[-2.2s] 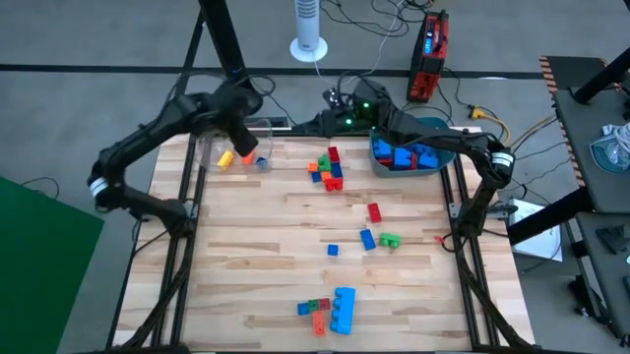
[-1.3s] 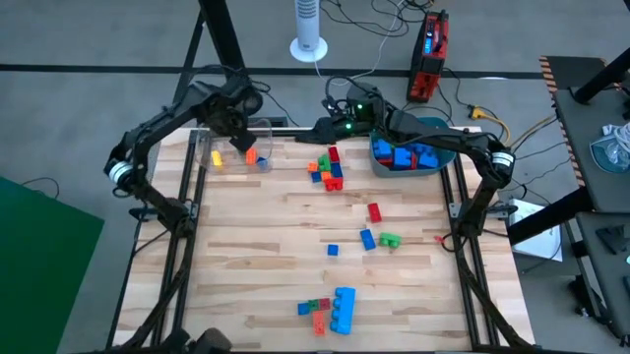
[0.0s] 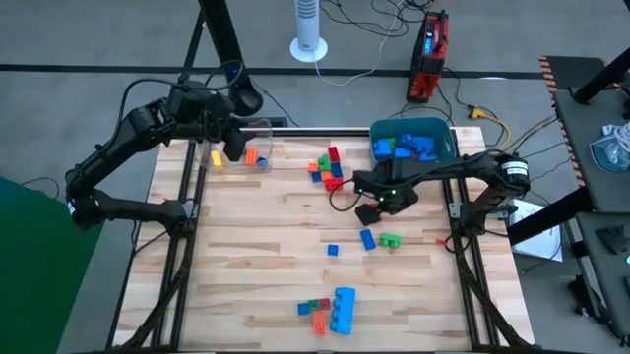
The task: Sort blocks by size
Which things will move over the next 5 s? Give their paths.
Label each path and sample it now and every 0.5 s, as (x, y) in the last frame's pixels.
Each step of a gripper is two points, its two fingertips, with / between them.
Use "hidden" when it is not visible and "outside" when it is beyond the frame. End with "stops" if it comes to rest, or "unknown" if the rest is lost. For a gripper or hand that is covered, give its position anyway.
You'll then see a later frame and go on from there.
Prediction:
red rectangular block: (374, 212) (374, 212) (374, 212) (334, 200) (315, 200) (306, 192) (304, 193) (296, 188) (256, 151) (232, 148) (232, 155)
left gripper: (246, 147)/(253, 134) (250, 145)/(259, 133) (262, 144)/(269, 133) (282, 168)/(285, 152) (296, 190)/(302, 172) (300, 196)/(309, 180) (302, 196)/(308, 183) (296, 191)/(299, 184) (257, 156)/(260, 148) (233, 151)/(230, 143) (231, 146)/(216, 138)
right gripper: (369, 204)/(380, 217) (370, 207)/(379, 217) (371, 209)/(377, 217) (337, 201)/(341, 208) (318, 201)/(322, 208) (309, 194)/(313, 201) (307, 195)/(311, 202) (304, 185)/(309, 194) (309, 174)/(314, 180) stops

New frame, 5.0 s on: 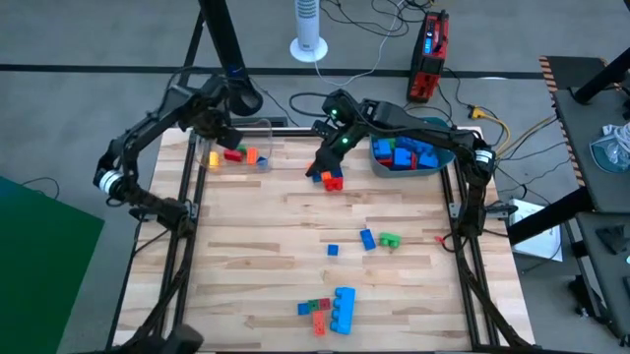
green studded block: (390, 240) (390, 240) (390, 240) (390, 240) (390, 240) (392, 238) (374, 209) (357, 194) (355, 192) (359, 183) (363, 173)
left gripper: (231, 146)/(216, 138) (237, 153)/(228, 142) (241, 156)/(237, 142) (245, 155)/(245, 141) (250, 159)/(251, 146) (252, 160)/(254, 147) (254, 159)/(256, 146) (256, 160)/(259, 147) (263, 159)/(261, 150) stops
right gripper: (305, 173)/(310, 177) (337, 187)/(345, 195) (375, 214)/(383, 226) (392, 230)/(395, 244) (391, 234)/(392, 246) (393, 233)/(393, 243) (378, 206)/(380, 216) (367, 166)/(371, 174) (359, 179)/(362, 192) (361, 177)/(364, 190) (366, 167)/(368, 179)

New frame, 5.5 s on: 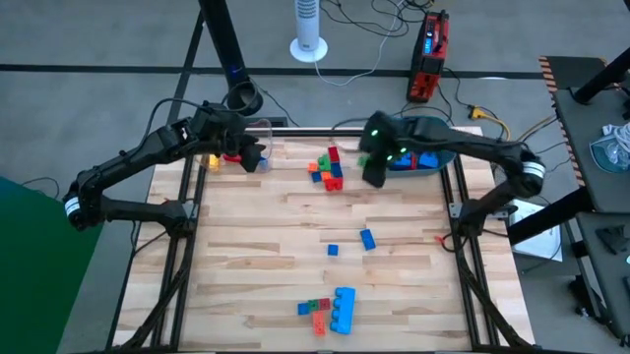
green studded block: (367, 162) (389, 160) (411, 158) (433, 155) hidden hidden hidden (430, 154) stops
left gripper: (265, 159)/(266, 147) (265, 159)/(266, 146) (265, 159)/(266, 145) (265, 159)/(266, 145) (270, 164)/(266, 154) (291, 202)/(286, 191) (317, 248)/(312, 236) (325, 255)/(325, 241) (331, 258)/(332, 243) stops
right gripper: (370, 158)/(372, 168) (389, 152)/(394, 161) (407, 147)/(415, 154) (425, 141)/(437, 148) (381, 162)/(389, 172) (382, 178)/(390, 187) (394, 192)/(402, 201) (397, 194)/(404, 203) stops

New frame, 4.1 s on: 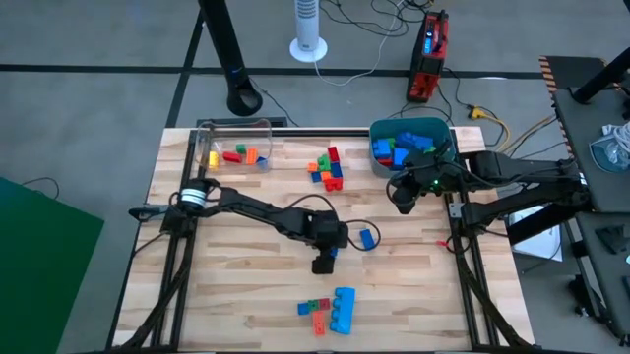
small blue square block: (333, 250) (333, 251) (333, 252) hidden hidden hidden hidden (236, 145) stops
left gripper: (332, 259)/(333, 244) (332, 257)/(333, 246) (327, 253)/(328, 243) (299, 222)/(300, 214) (256, 161)/(256, 153) (259, 169)/(259, 160) (262, 177)/(262, 167) (267, 194)/(267, 183) (281, 231)/(284, 220) (291, 240)/(297, 229) (287, 243)/(295, 231)
right gripper: (397, 196)/(405, 205) (397, 196)/(405, 205) (397, 197)/(405, 206) (390, 190)/(398, 200) (361, 165)/(372, 178) (352, 169)/(362, 181) (343, 173)/(352, 184) (336, 177)/(344, 187) (336, 176)/(344, 187) (332, 175)/(340, 186) (335, 185)/(345, 196)

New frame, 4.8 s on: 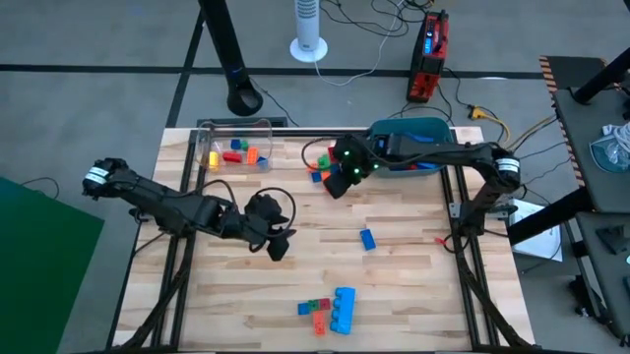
blue rectangular block: (367, 239) (367, 239) (367, 239) hidden hidden (367, 239) (347, 237) (320, 236) (312, 237) stops
left gripper: (289, 243)/(297, 230) (283, 244)/(292, 231) (278, 243)/(287, 231) (274, 237)/(283, 225) (274, 237)/(283, 225) (274, 235)/(283, 223) (279, 231)/(281, 216) (288, 232)/(291, 213) (300, 239)/(305, 216) (305, 245)/(311, 224) (304, 243)/(311, 228)
right gripper: (330, 176)/(340, 187) (342, 200)/(353, 210) (355, 222)/(367, 232) (364, 237)/(378, 248) (362, 236)/(377, 241) (362, 238)/(374, 240) (346, 233)/(353, 241) (323, 232)/(327, 243) (315, 233)/(319, 245) stops

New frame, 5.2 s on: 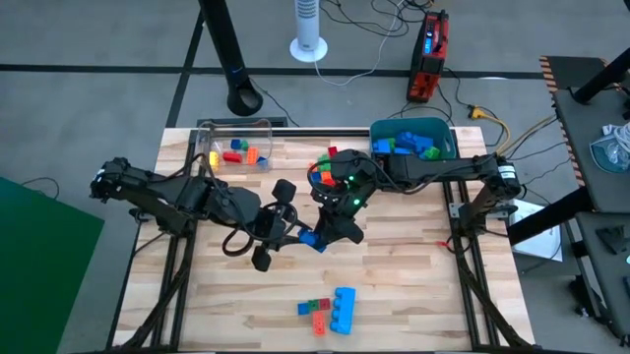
blue rectangular block: (312, 240) (308, 229) (262, 165) hidden hidden hidden (225, 167) stops
left gripper: (304, 241)/(310, 229) (303, 233)/(307, 221) (264, 171)/(265, 160) (240, 148)/(239, 140) (233, 148)/(228, 140) (232, 150)/(226, 142) (248, 160)/(246, 147) (257, 200)/(251, 187) (258, 225)/(251, 212) stops
right gripper: (315, 234)/(319, 248) (312, 227)/(315, 243) (319, 190)/(316, 199) (316, 165)/(322, 172) (318, 157)/(324, 163) (318, 157)/(324, 163) (316, 165)/(321, 172) (316, 169)/(323, 178) (340, 202)/(345, 215) (337, 190)/(340, 205) (335, 181)/(337, 196)

